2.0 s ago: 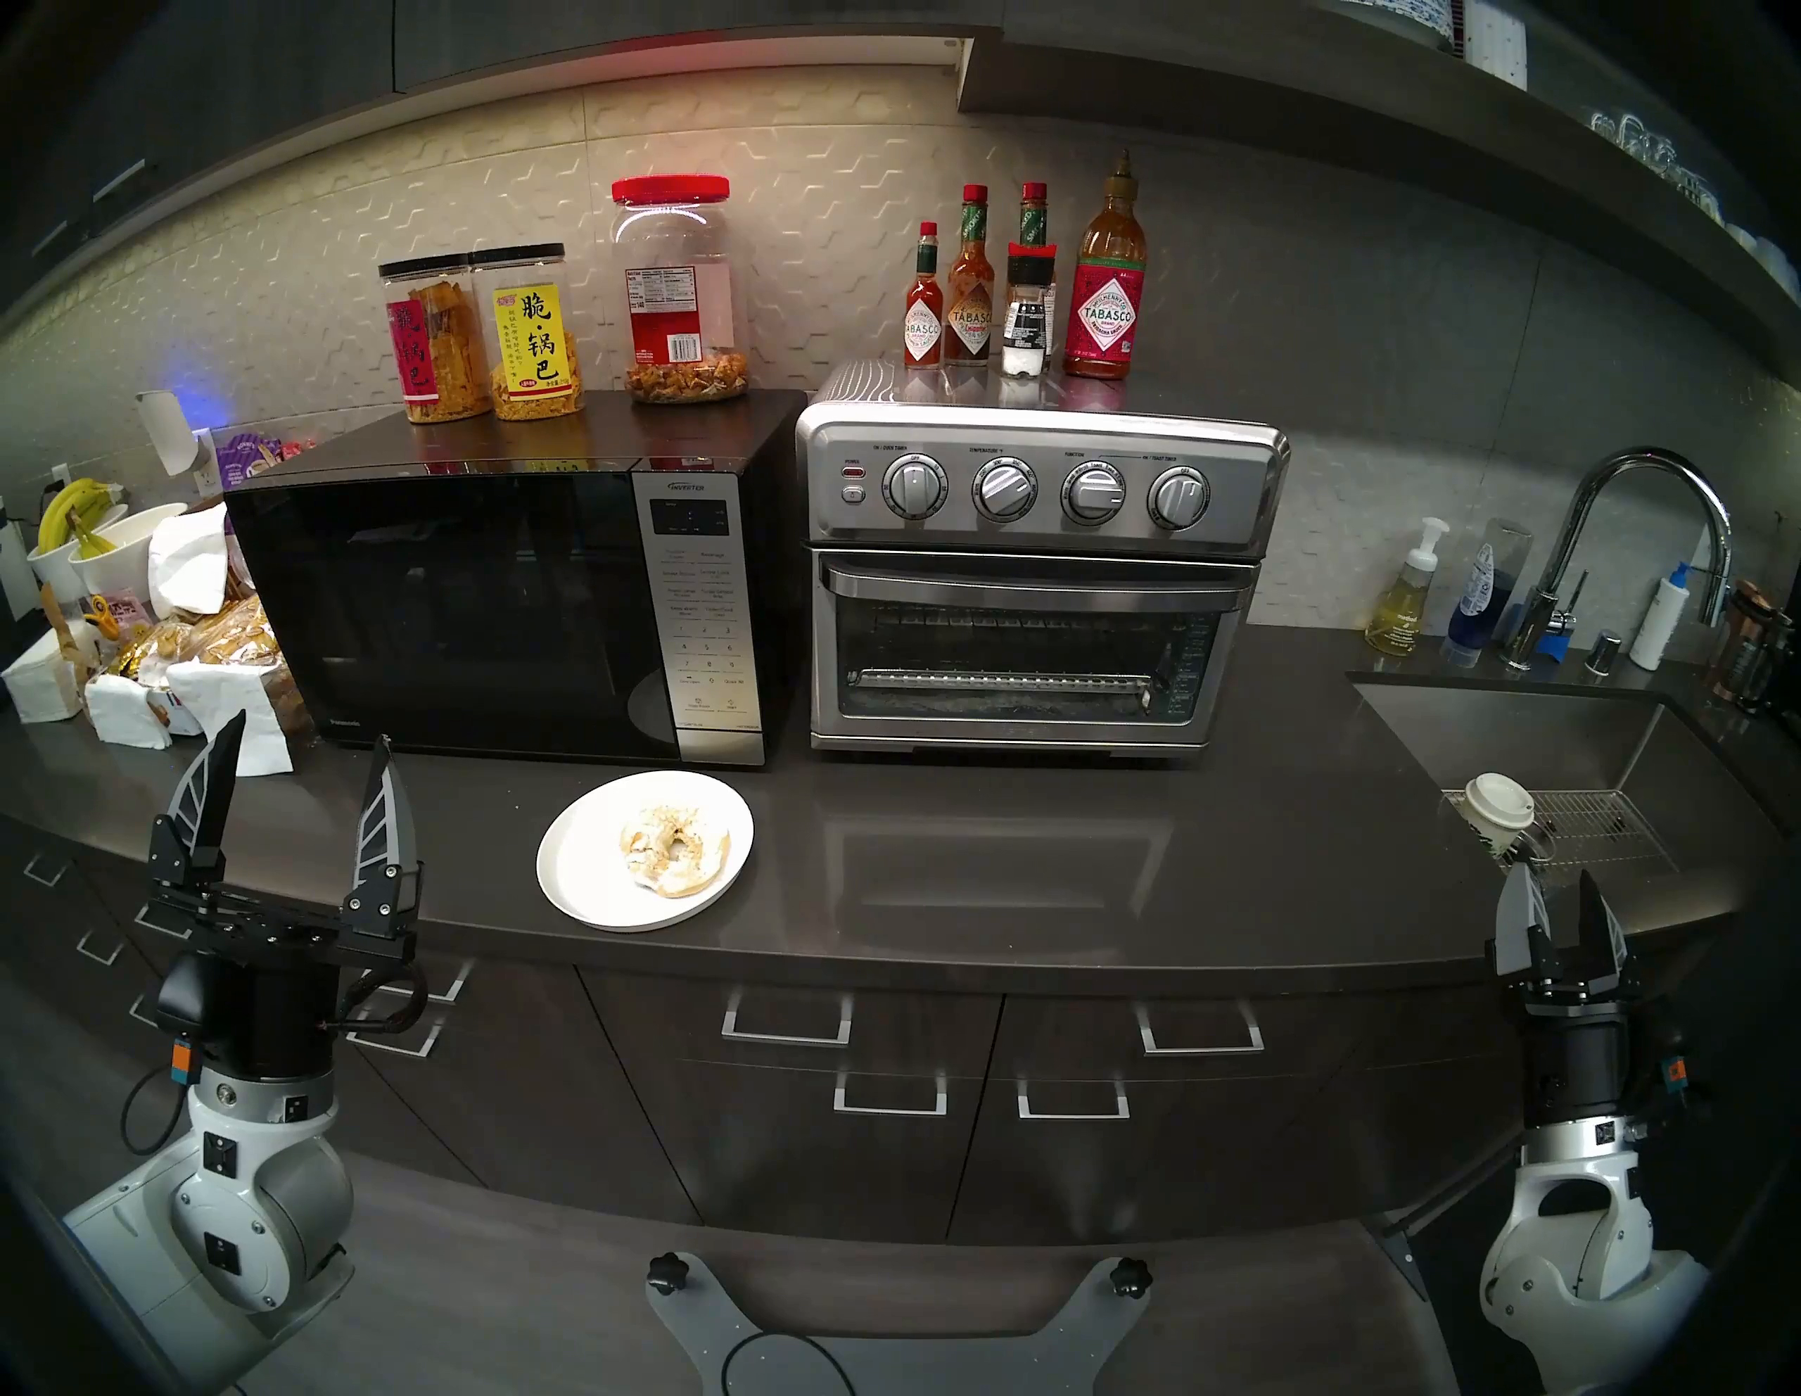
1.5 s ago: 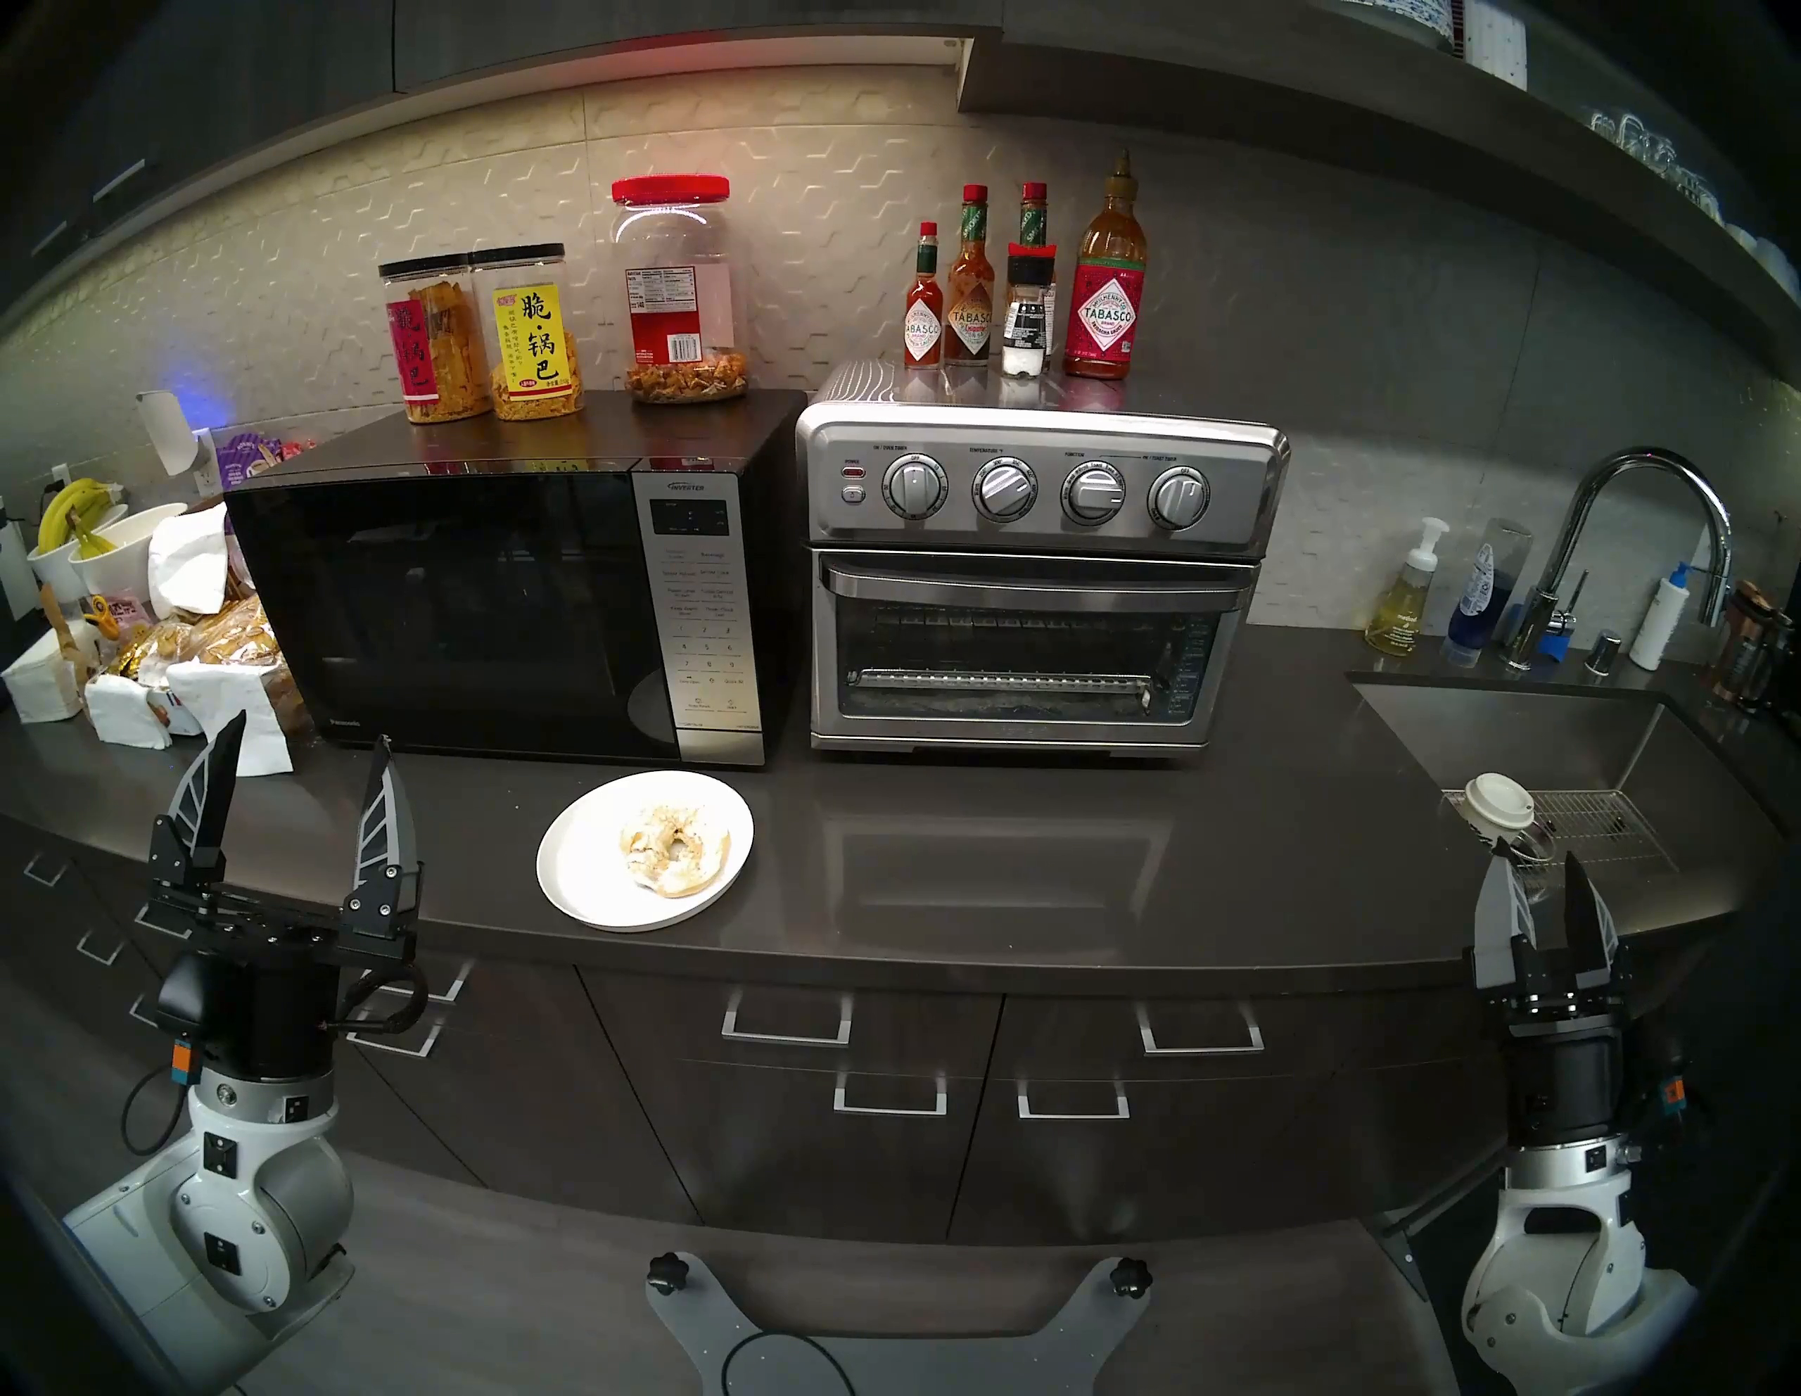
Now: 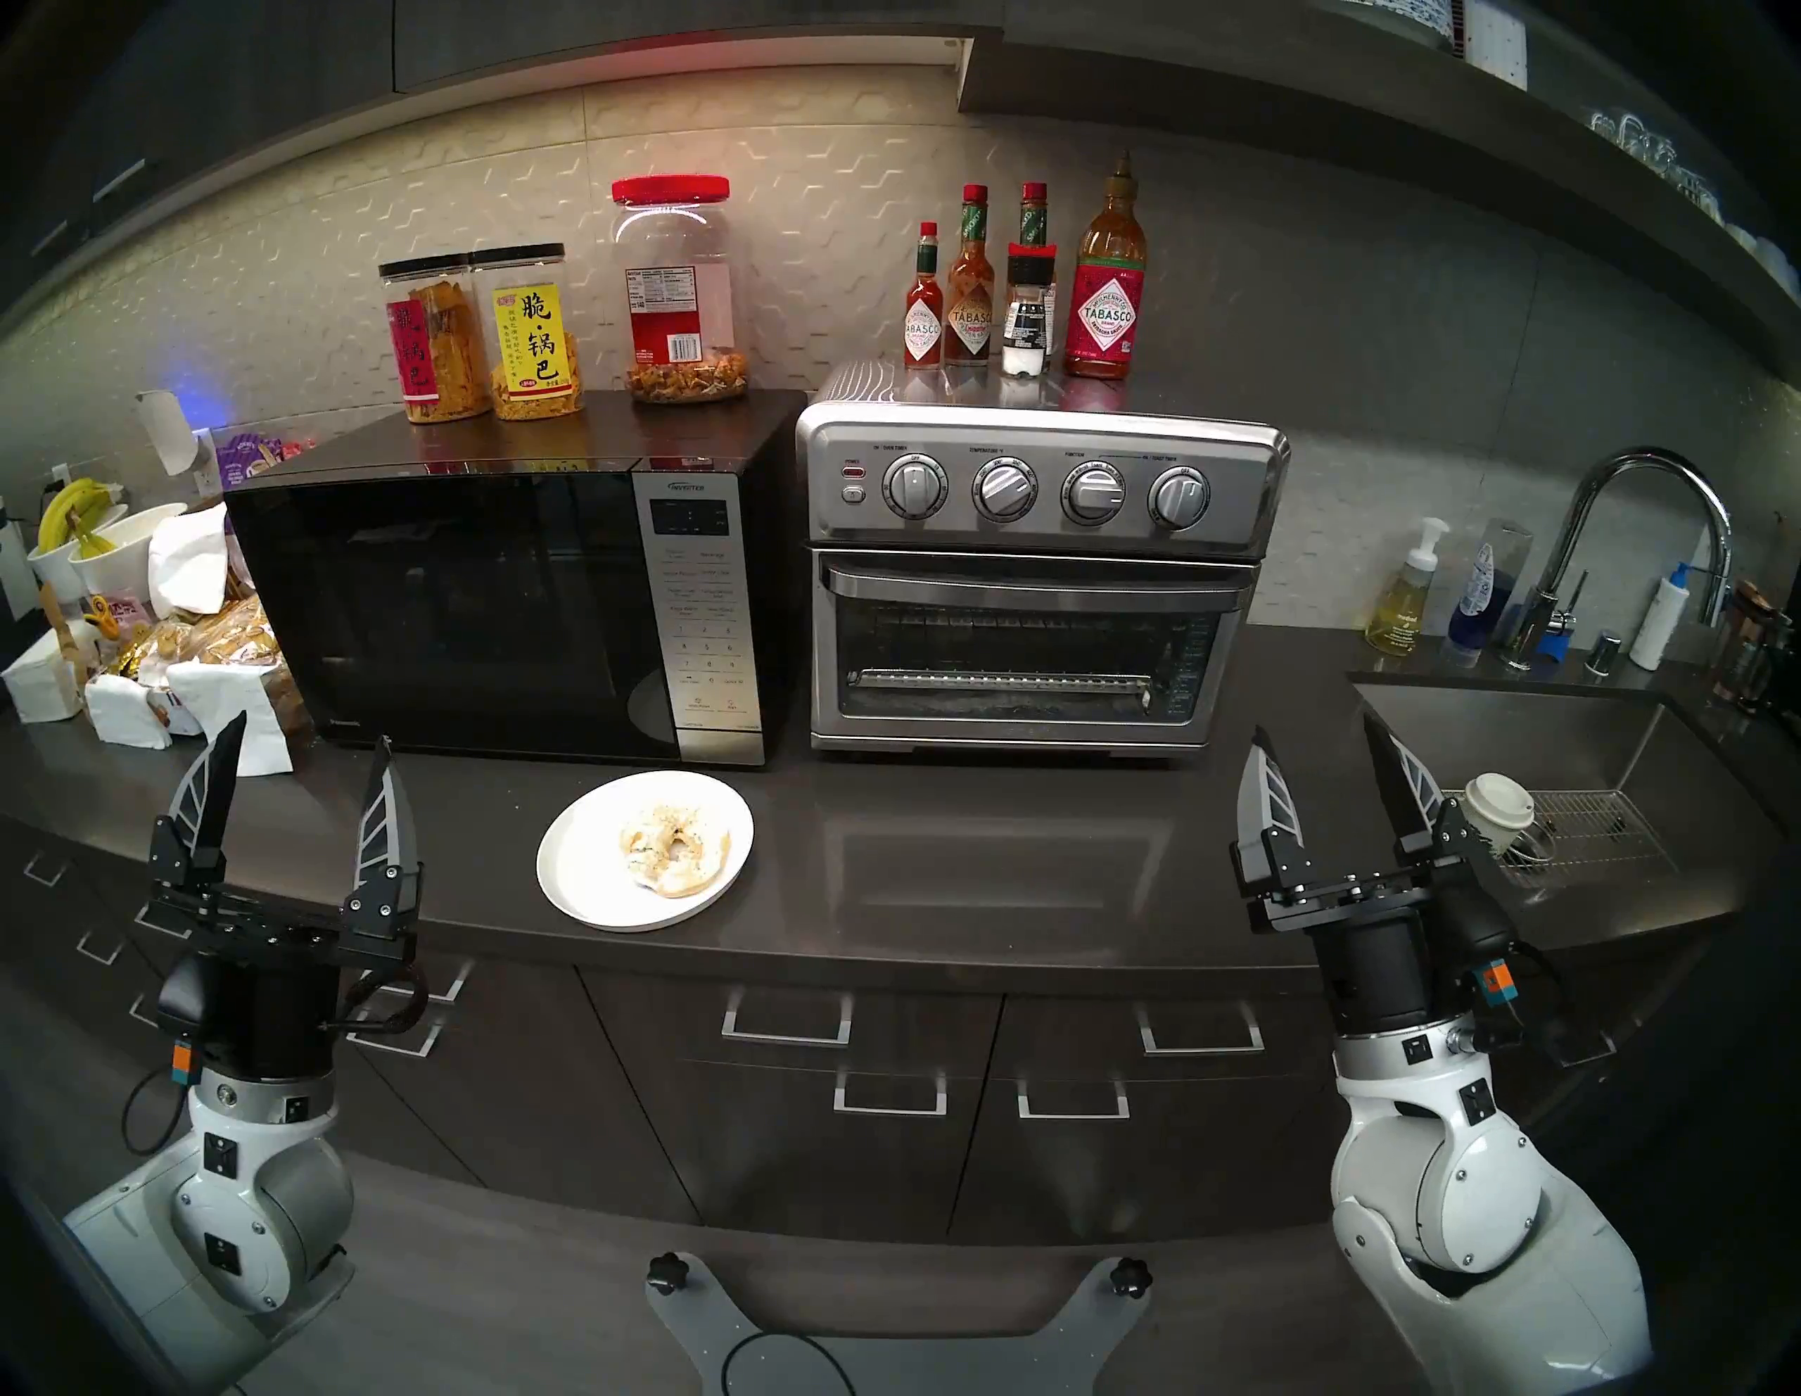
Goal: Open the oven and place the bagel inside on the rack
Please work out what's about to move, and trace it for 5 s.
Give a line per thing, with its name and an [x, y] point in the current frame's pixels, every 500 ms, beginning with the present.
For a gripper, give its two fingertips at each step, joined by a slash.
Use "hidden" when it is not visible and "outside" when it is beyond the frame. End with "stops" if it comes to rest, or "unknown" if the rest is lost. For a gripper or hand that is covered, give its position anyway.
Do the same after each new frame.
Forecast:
robot's right gripper: [1363, 726]/[1259, 737] [1329, 687]/[1223, 702] [1298, 641]/[1193, 661] [1299, 613]/[1193, 631] [1235, 615]/[1134, 645] [1240, 567]/[1138, 616] [1170, 582]/[1082, 655] [1130, 563]/[1048, 636] [1120, 544]/[1054, 621] [1110, 526]/[1069, 614] [1124, 522]/[1096, 618]

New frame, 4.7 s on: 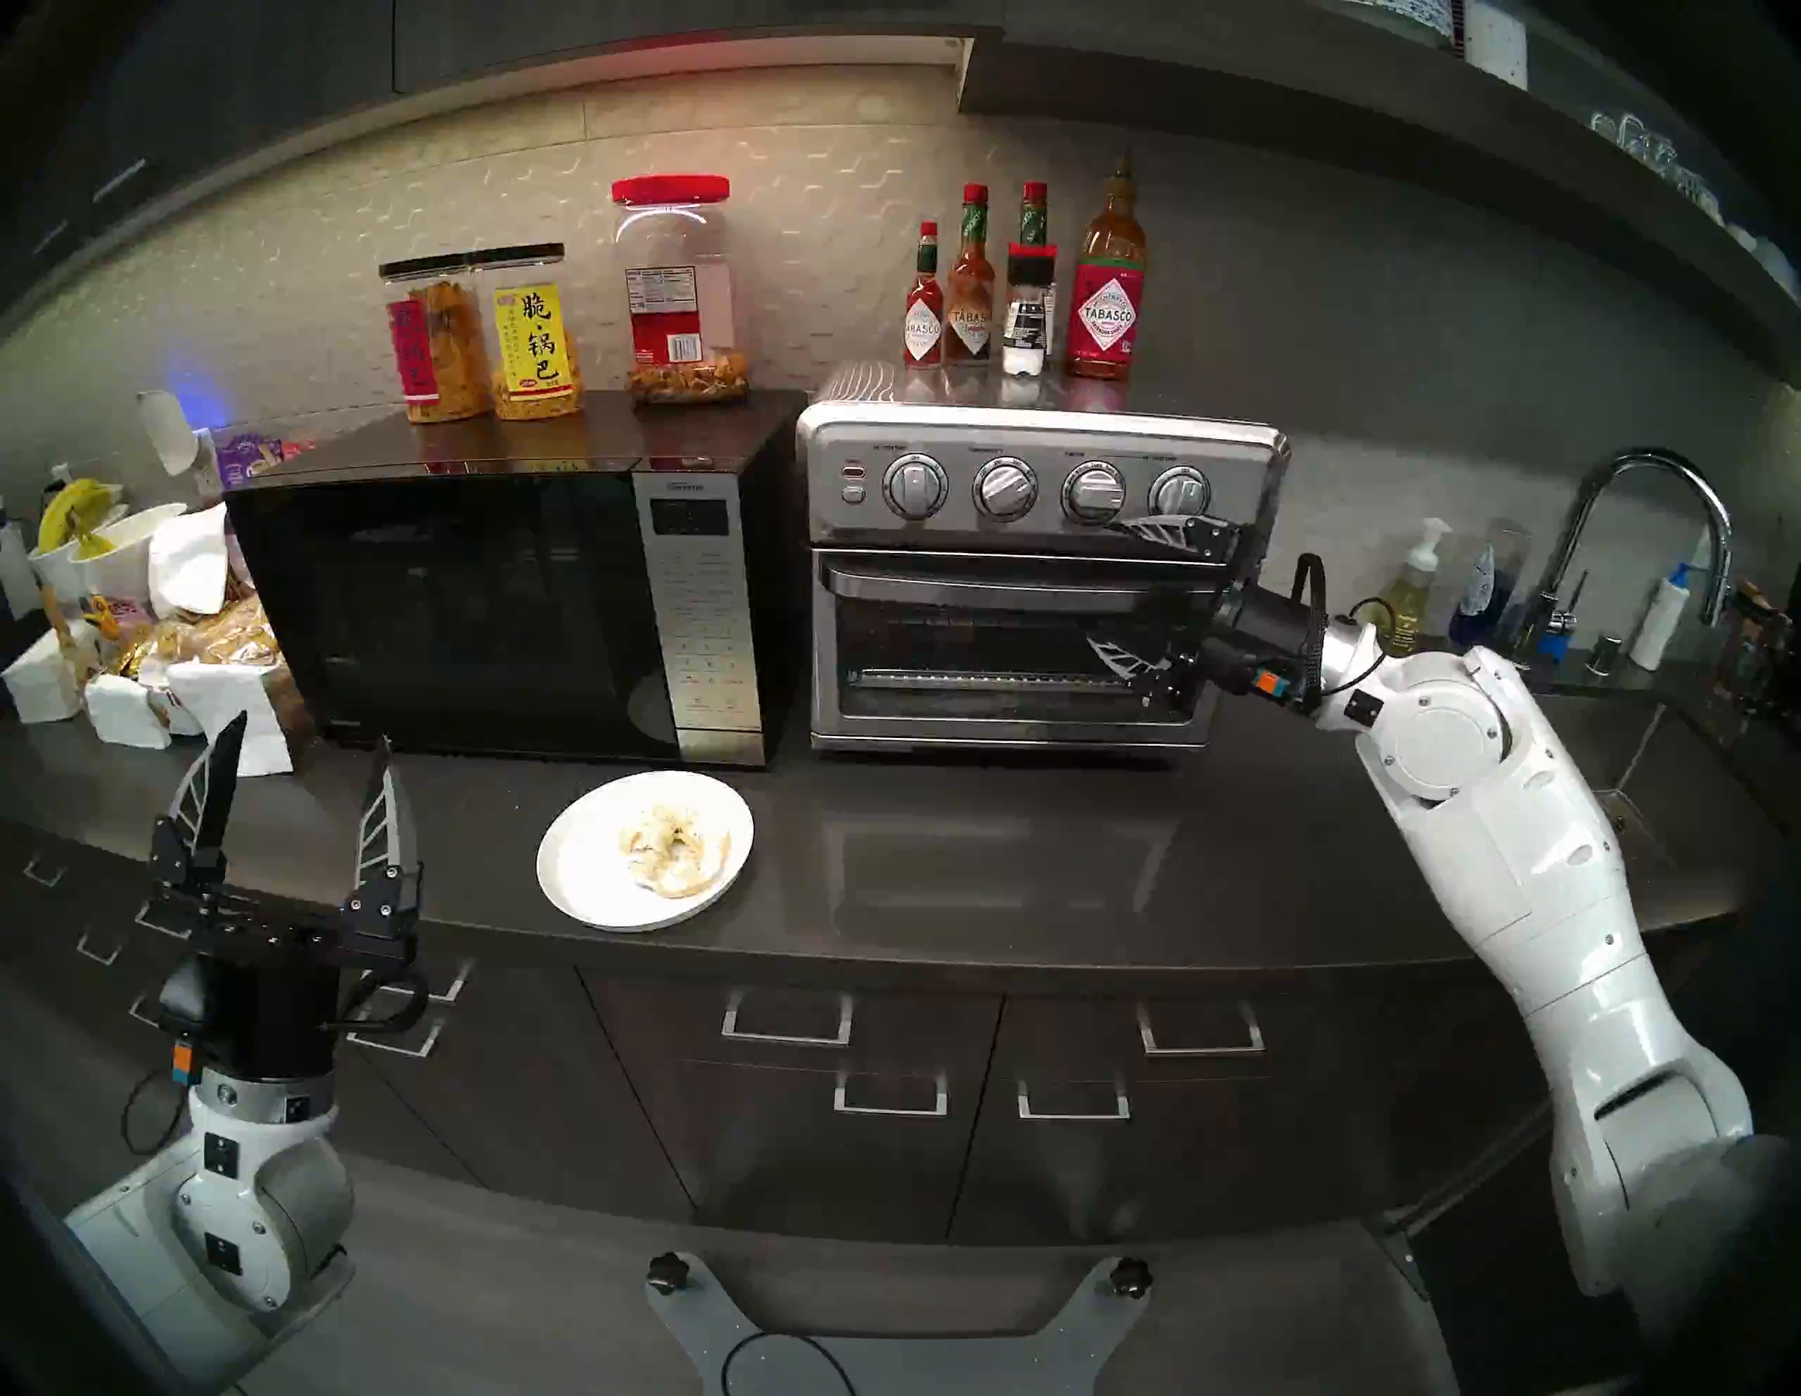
toaster oven door: [1024, 647] [1024, 647] [1024, 647] [1024, 647] [1024, 647] [1024, 647] [1024, 647] [1024, 647] [1023, 652] [1023, 669] [1028, 702]
robot's right gripper: [1115, 525]/[1083, 617] [1130, 519]/[1097, 617] [1129, 522]/[1096, 621] [1102, 625]/[1086, 720] [1123, 582]/[1094, 677] [1092, 581]/[1069, 674] [1079, 563]/[1067, 659] [1074, 587]/[1070, 626] [1079, 594]/[1075, 616] [1083, 645]/[1078, 667] [1082, 716]/[1076, 739]

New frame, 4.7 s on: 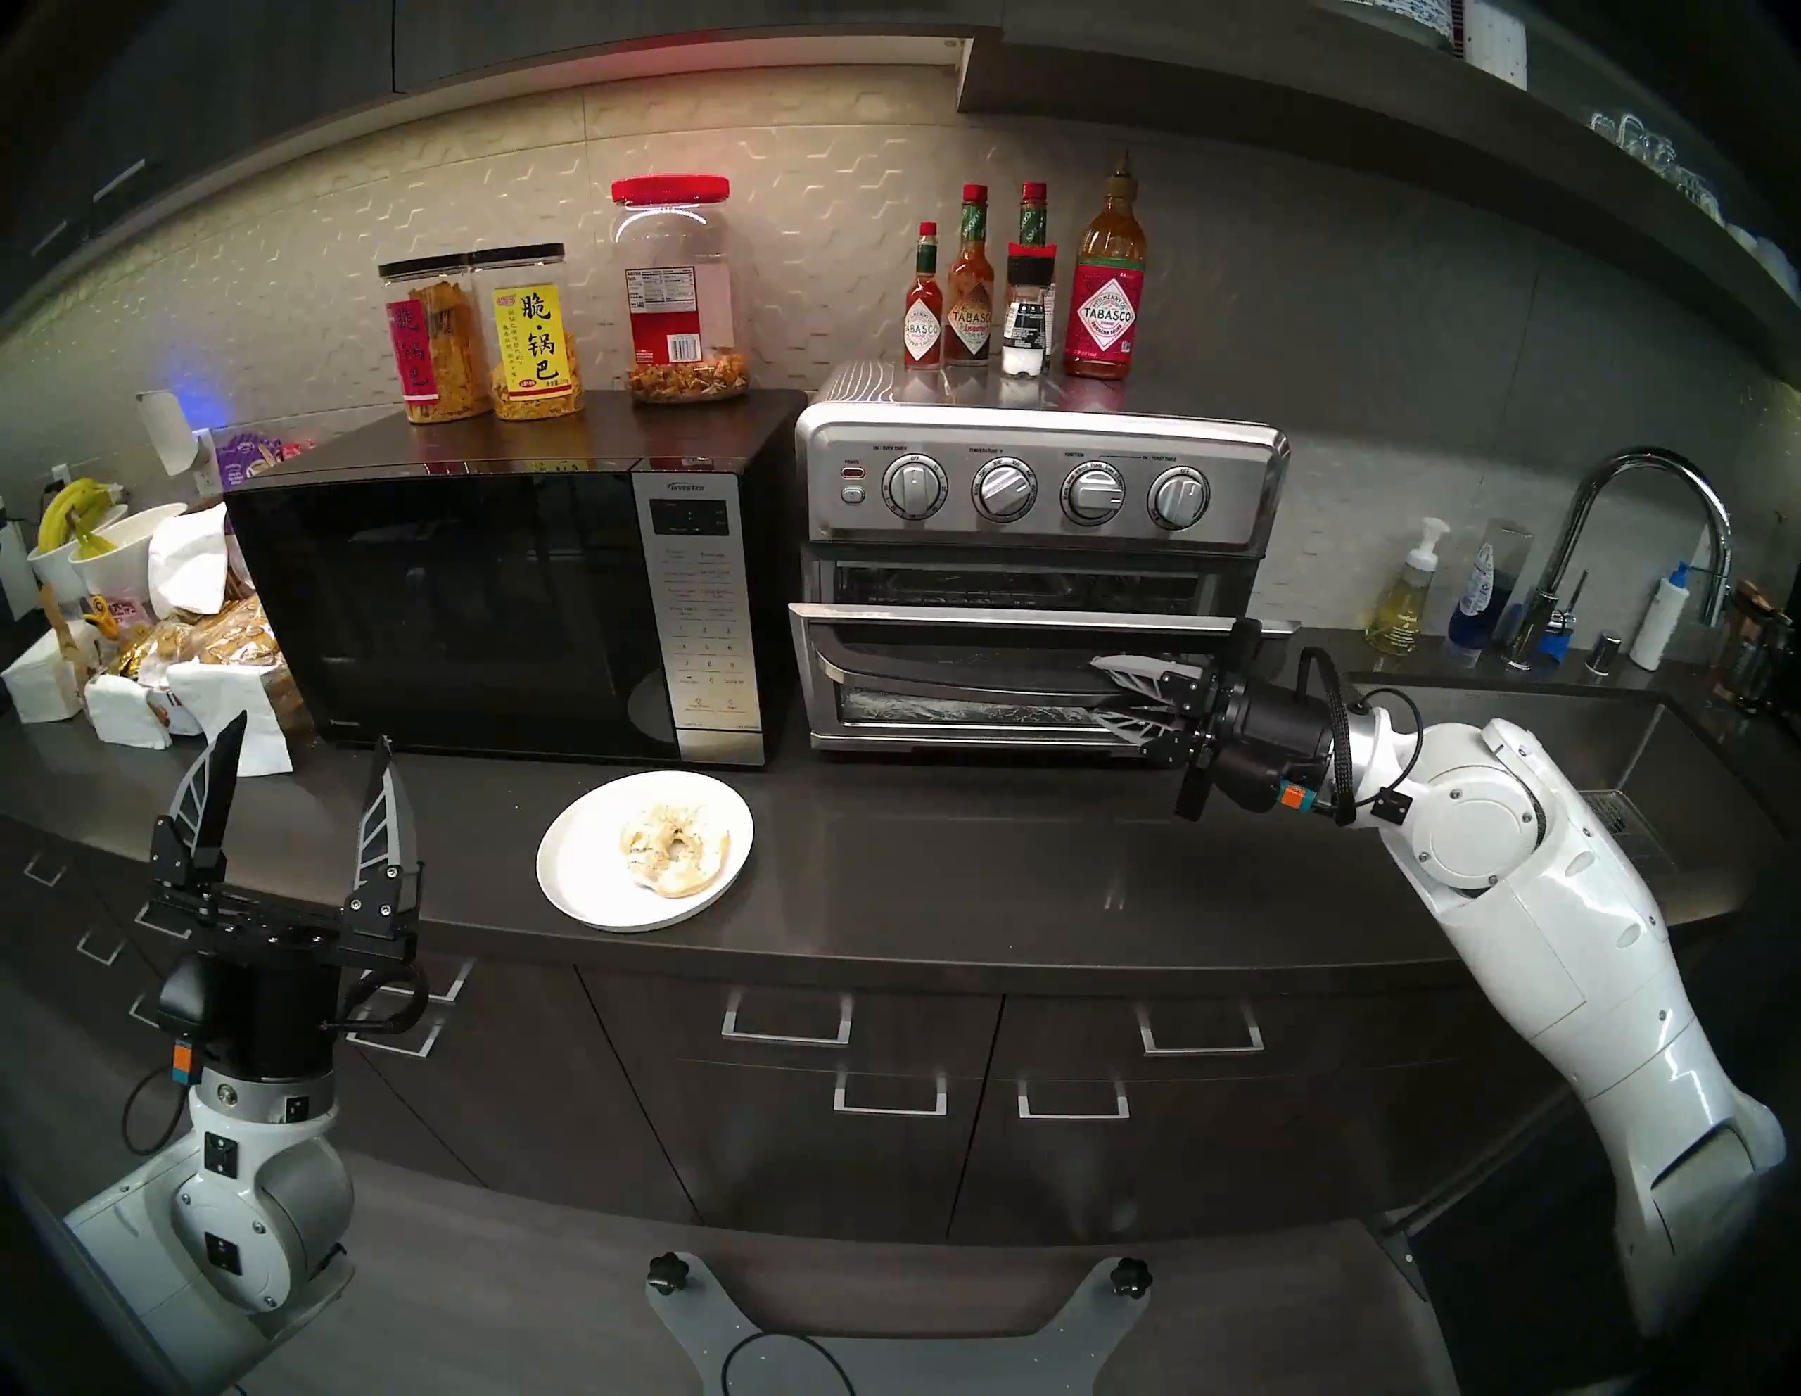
toaster oven door: [1024, 678] [1030, 718] [1027, 797] stops
robot's left gripper: [240, 722]/[377, 746] [240, 722]/[377, 746] [240, 722]/[377, 745] [240, 722]/[377, 745] [240, 722]/[377, 745] [241, 722]/[377, 745] [241, 722]/[377, 745] [240, 722]/[377, 745] [240, 722]/[377, 745] [239, 721]/[376, 744] [212, 675]/[336, 687]
robot's right gripper: [1084, 670]/[1078, 692] [1080, 750]/[1074, 772] [1055, 878]/[1053, 895] [1042, 931]/[1040, 942] [1057, 1043]/[1052, 1066] [1176, 962]/[1115, 1051] [1355, 829]/[1249, 902] [1396, 798]/[1295, 851] [1402, 808]/[1298, 859] stops

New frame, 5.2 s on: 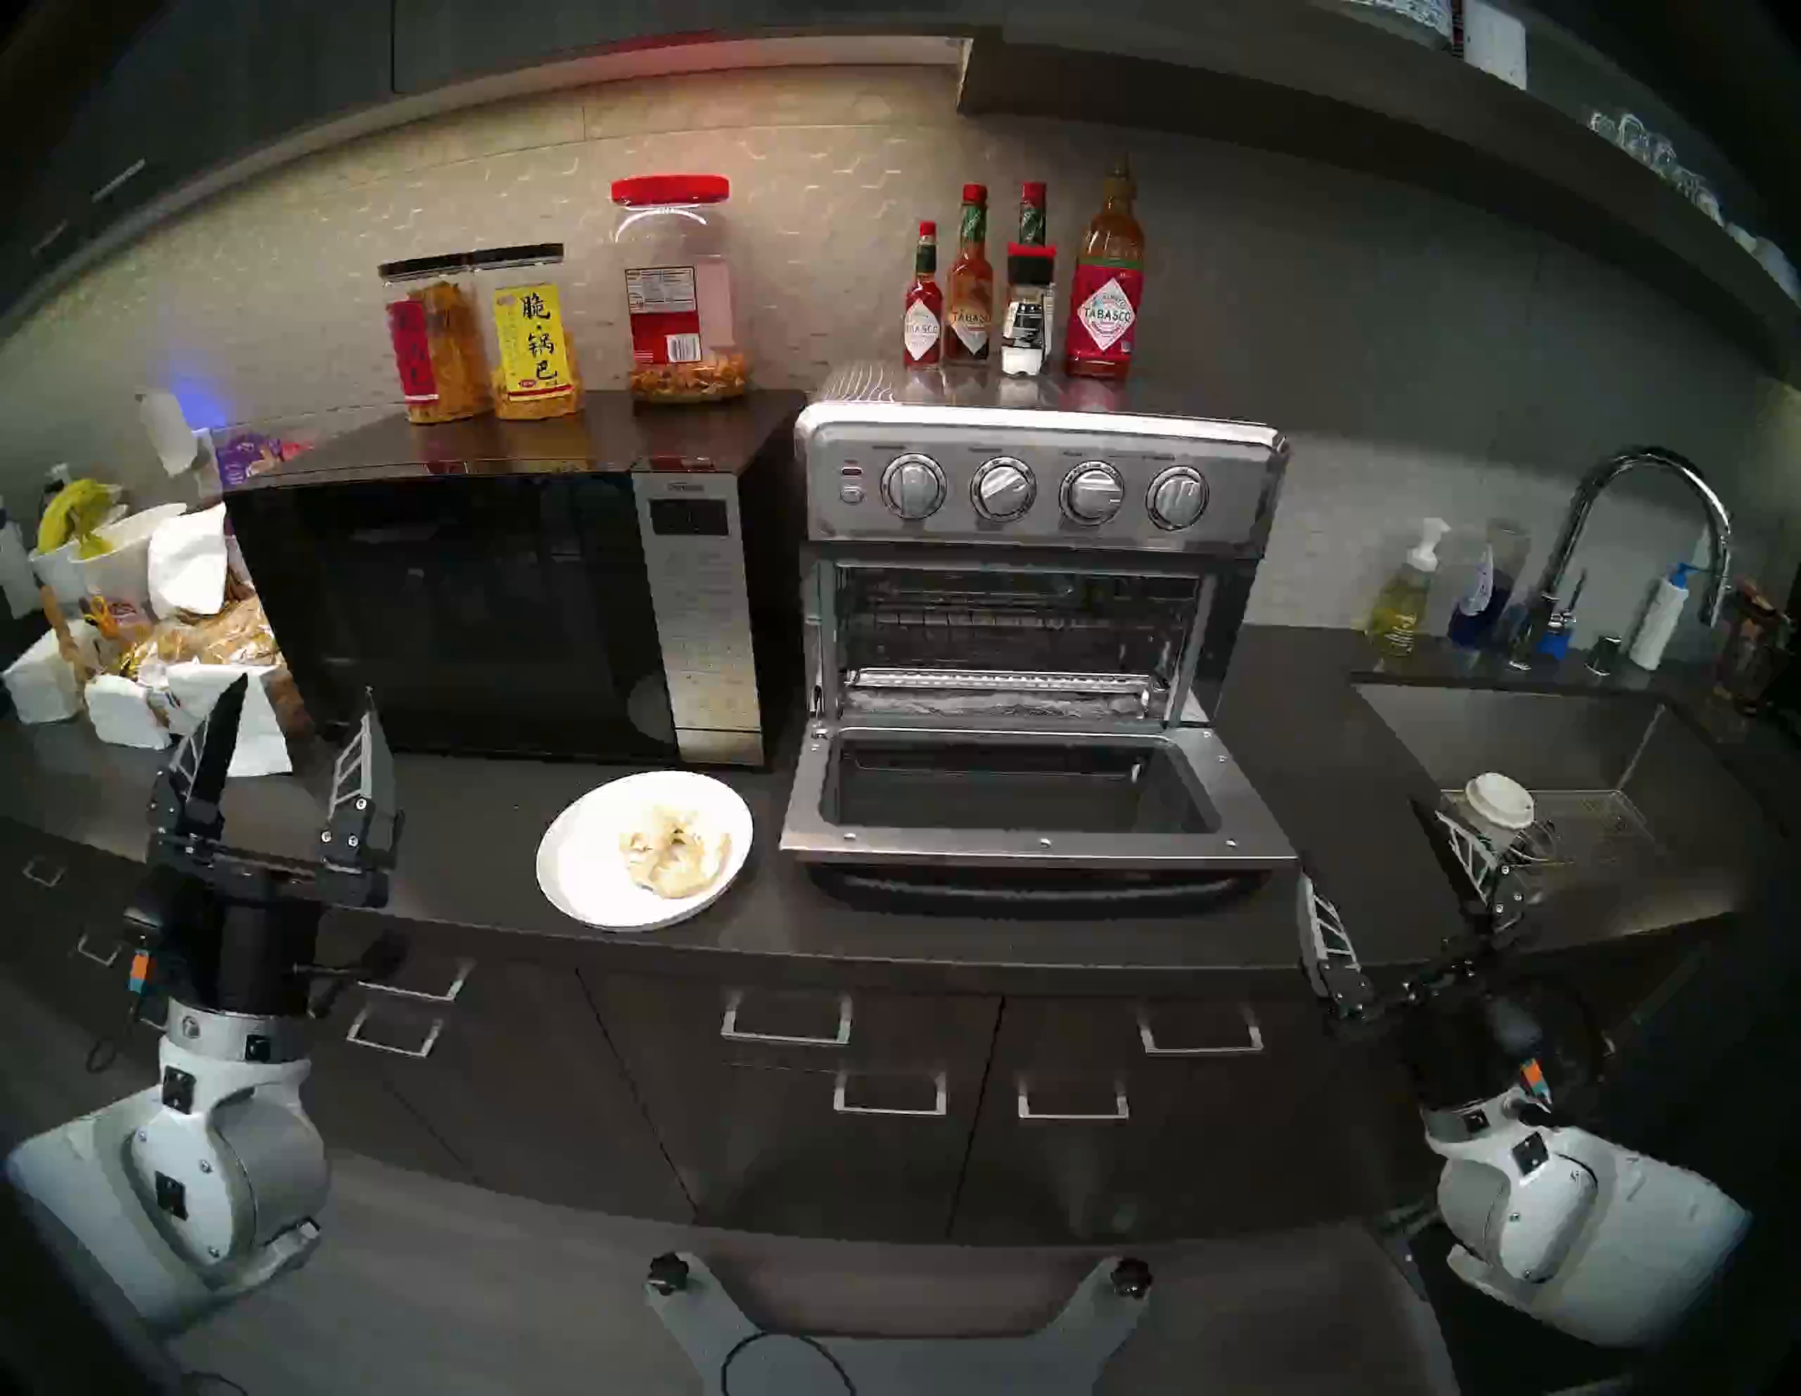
robot's left gripper: [240, 684]/[358, 694] [320, 779]/[428, 794] [341, 777]/[443, 796] [387, 784]/[477, 799] [434, 817]/[513, 839] [426, 836]/[506, 871] [441, 853]/[518, 891] [445, 831]/[519, 871] [471, 831]/[546, 867] [497, 834]/[568, 871] [529, 849]/[599, 878]

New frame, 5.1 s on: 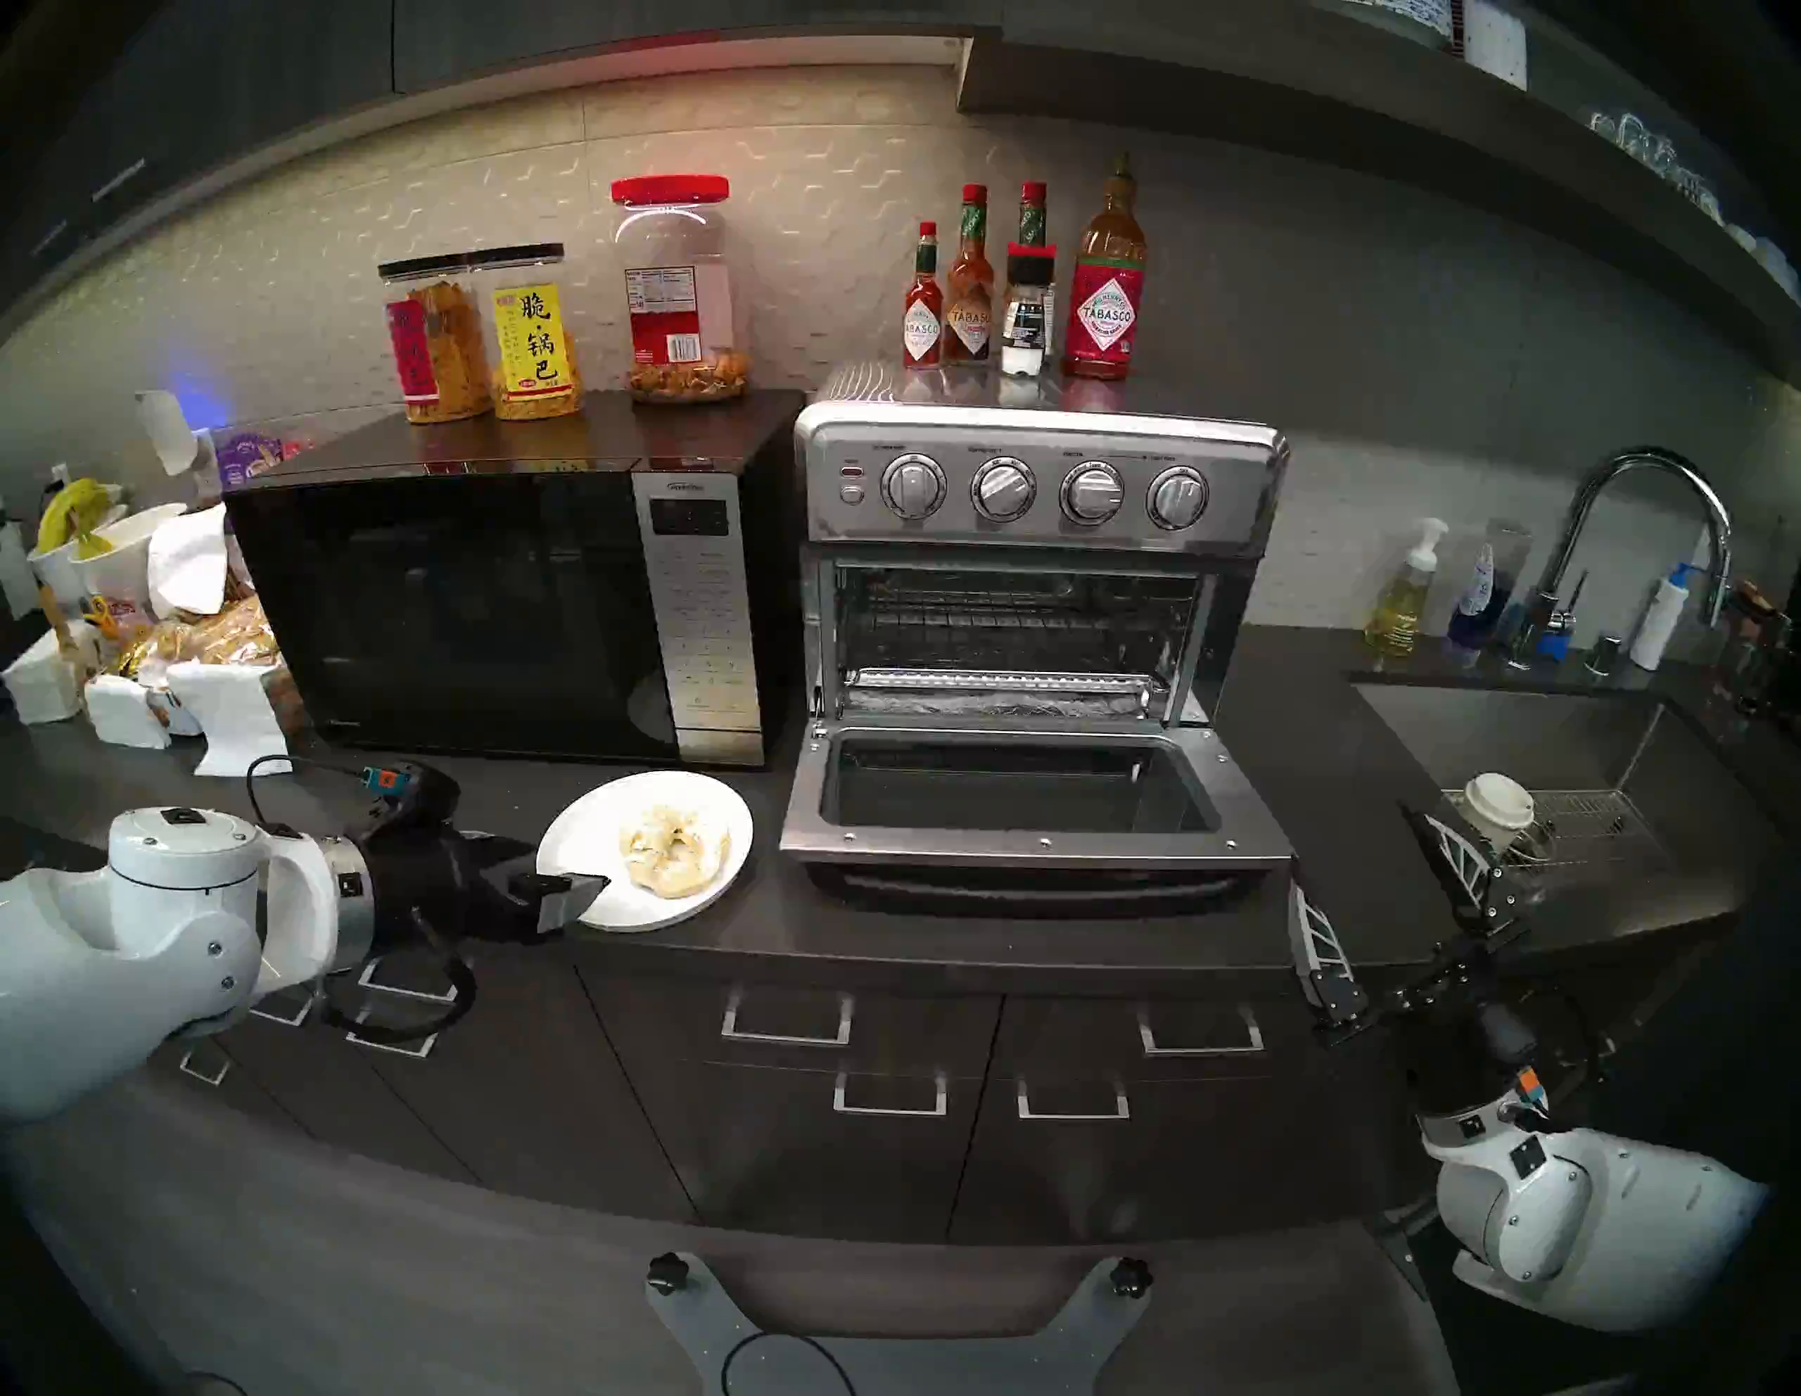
robot's left gripper: [534, 847]/[604, 875] [563, 846]/[634, 875] [565, 858]/[638, 883] [558, 838]/[633, 861] [557, 825]/[632, 846] [573, 824]/[647, 846] [584, 831]/[656, 857] [588, 831]/[660, 855] [584, 837]/[655, 856] [607, 833]/[678, 851] [619, 833]/[689, 848]

